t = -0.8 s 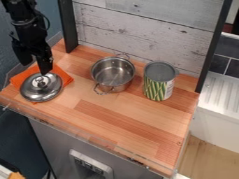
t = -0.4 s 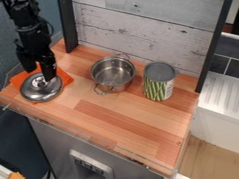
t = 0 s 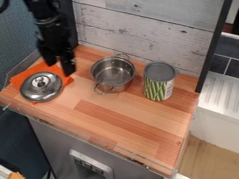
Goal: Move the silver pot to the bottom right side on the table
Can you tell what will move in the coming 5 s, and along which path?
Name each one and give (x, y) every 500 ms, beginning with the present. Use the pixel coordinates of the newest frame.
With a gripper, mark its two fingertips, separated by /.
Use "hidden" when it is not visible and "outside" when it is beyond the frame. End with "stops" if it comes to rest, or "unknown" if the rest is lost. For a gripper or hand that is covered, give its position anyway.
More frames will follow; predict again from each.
silver pot: (113, 74) (113, 74) (110, 73) (107, 72) (107, 71) (107, 71) (107, 71) (106, 68) (108, 77) (114, 98) (129, 118)
black robot gripper: (51, 65)/(69, 75) (78, 63)/(97, 71) (92, 67)/(112, 74) (94, 69)/(114, 75) (87, 59)/(106, 64) (79, 60)/(99, 66) (83, 68)/(93, 72) (86, 66)/(89, 68) (87, 73)/(91, 76) (92, 91)/(97, 95) (107, 107)/(112, 111)

